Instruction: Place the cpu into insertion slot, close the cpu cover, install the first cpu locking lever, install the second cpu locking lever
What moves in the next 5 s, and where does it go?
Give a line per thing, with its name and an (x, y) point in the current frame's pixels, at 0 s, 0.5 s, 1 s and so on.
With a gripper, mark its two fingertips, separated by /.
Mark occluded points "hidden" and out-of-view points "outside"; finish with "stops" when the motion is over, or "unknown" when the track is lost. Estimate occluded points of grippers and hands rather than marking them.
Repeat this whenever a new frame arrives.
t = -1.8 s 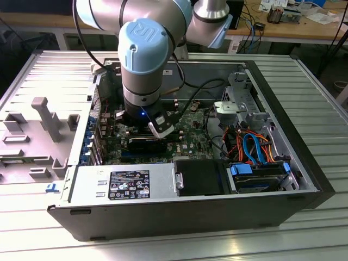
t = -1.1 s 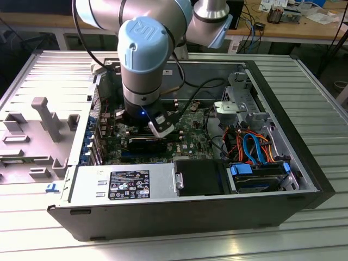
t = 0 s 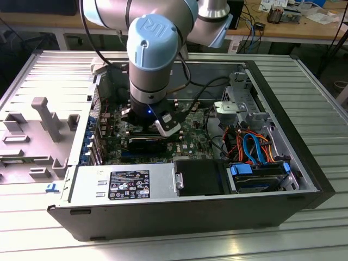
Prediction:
gripper: (145, 128)/(145, 128) (148, 127)/(148, 127) (153, 127)/(152, 127) (156, 127)/(155, 127) (160, 127)/(159, 127) (161, 124)/(161, 124) (161, 119)/(161, 119) (161, 116)/(161, 116) stops

